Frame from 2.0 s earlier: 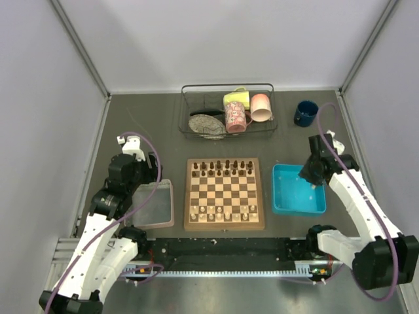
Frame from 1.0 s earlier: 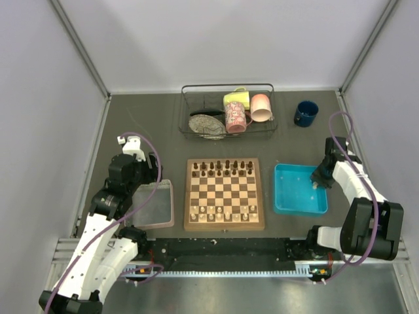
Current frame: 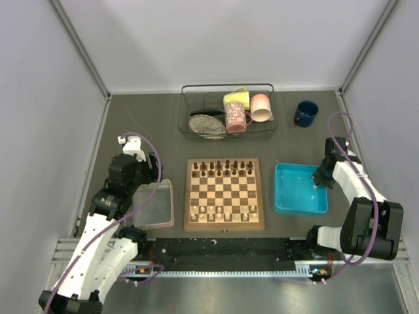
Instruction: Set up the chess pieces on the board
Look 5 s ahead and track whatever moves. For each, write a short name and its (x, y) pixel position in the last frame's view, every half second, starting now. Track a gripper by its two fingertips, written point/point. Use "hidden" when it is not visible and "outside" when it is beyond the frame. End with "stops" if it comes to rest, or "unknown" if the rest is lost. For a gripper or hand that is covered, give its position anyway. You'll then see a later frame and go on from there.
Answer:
robot's right gripper: (318, 185)/(318, 185) (318, 184)/(320, 186) (318, 186)/(322, 188) (317, 186)/(320, 187) (300, 178)/(304, 179) (310, 173)/(314, 174) (324, 177)/(329, 180) (318, 179)/(323, 182) (317, 182)/(321, 183) (318, 183)/(320, 183) (319, 179)/(319, 179)

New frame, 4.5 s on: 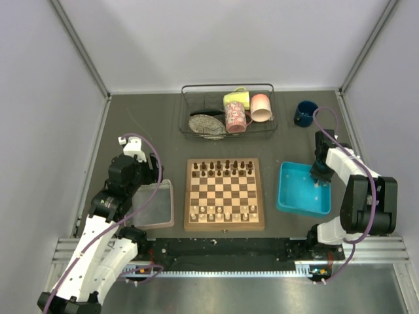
white chess pawn: (318, 184) hidden hidden (234, 191) hidden hidden (236, 207) stops
robot's right gripper: (319, 183)/(319, 183) (319, 177)/(319, 177) (258, 162)/(258, 162) (235, 189)/(235, 189) (236, 197)/(236, 197) (236, 199)/(236, 199) (237, 204)/(237, 204) stops

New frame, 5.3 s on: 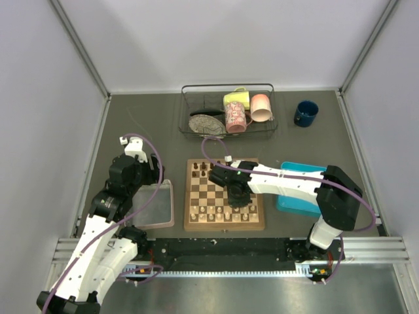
blue plastic tray: (304, 189) (304, 189) (304, 189) (304, 189) (304, 189) (304, 189) (305, 189) (313, 186) (307, 185) (303, 186) (302, 186)
white chess pawn: hidden hidden hidden hidden hidden (323, 184) (323, 182) (325, 171) hidden hidden hidden
robot's right gripper: (238, 206)/(238, 206) (237, 206)/(237, 206) (235, 206)/(239, 206) (240, 190)/(245, 190) (294, 171)/(305, 181) (303, 164)/(307, 177) (299, 160)/(301, 166) (300, 164)/(300, 164) (292, 170)/(292, 170) (279, 185)/(279, 185) (274, 187)/(281, 187)

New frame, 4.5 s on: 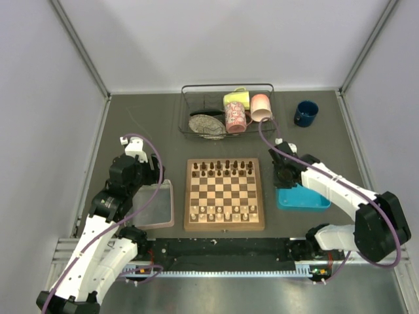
white chess pawn: hidden hidden (285, 170) hidden hidden hidden hidden hidden (266, 172) (235, 195) (230, 198)
robot's left gripper: (146, 167)/(164, 167) (146, 167)/(164, 167) (146, 167)/(164, 167) (146, 167)/(164, 168) (147, 167)/(165, 168) (147, 167)/(165, 168) (147, 167)/(165, 168) (147, 167)/(165, 168) (167, 160)/(181, 165) (217, 180)/(218, 192) (228, 191)/(228, 201)
robot's right gripper: (279, 186)/(279, 186) (274, 185)/(282, 185) (294, 169)/(304, 173) (286, 170)/(295, 172) (284, 171)/(290, 172) (284, 173)/(288, 173) (286, 172)/(286, 172) (287, 179)/(287, 179) (265, 174)/(265, 174) (237, 199)/(237, 199) (233, 202)/(233, 202)

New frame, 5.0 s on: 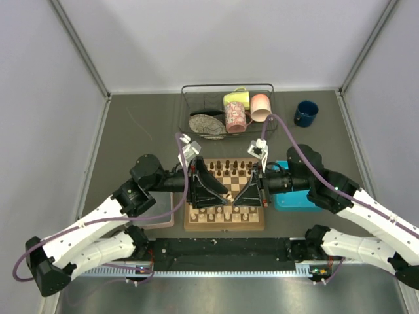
white chess pawn: (230, 198) (231, 197) (232, 198) (227, 188) (219, 176) (222, 175) (221, 174) (221, 173) (220, 174) stops
robot's left gripper: (228, 191)/(228, 201) (232, 190)/(232, 199) (233, 193)/(233, 195) (218, 182)/(219, 184) (215, 170)/(215, 172) stops
robot's right gripper: (233, 202)/(233, 202) (233, 202)/(233, 202) (233, 201)/(233, 201) (234, 194)/(236, 187) (229, 178)/(229, 176) (227, 173)/(226, 172) (223, 172)/(222, 172) (222, 173)/(221, 173) stops

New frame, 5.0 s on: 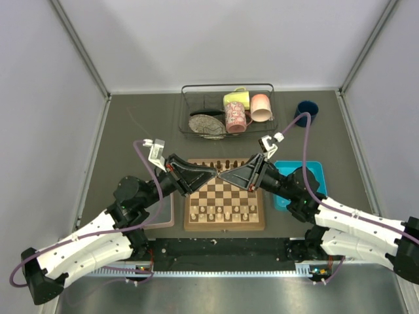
white chess pawn: (217, 174) (217, 175) (215, 174) (236, 158) (247, 153) (253, 153) (248, 155) (242, 166) (231, 180) (224, 192) (226, 198)
robot's left gripper: (216, 169)/(216, 171) (215, 170)/(216, 172) (215, 169)/(217, 175) (197, 166)/(208, 176) (159, 160)/(179, 159) (156, 159)/(176, 158) (158, 154)/(177, 153) (153, 156)/(172, 157) (149, 165)/(171, 166) (153, 169)/(175, 173) (152, 169)/(174, 172)
robot's right gripper: (219, 174)/(218, 174) (218, 174)/(218, 174) (218, 174)/(218, 174) (235, 162)/(235, 162) (256, 152)/(256, 152) (256, 151)/(256, 151) (251, 153)/(251, 153) (241, 167)/(241, 167) (223, 179)/(223, 179) (225, 190)/(225, 190) (229, 198)/(230, 198)

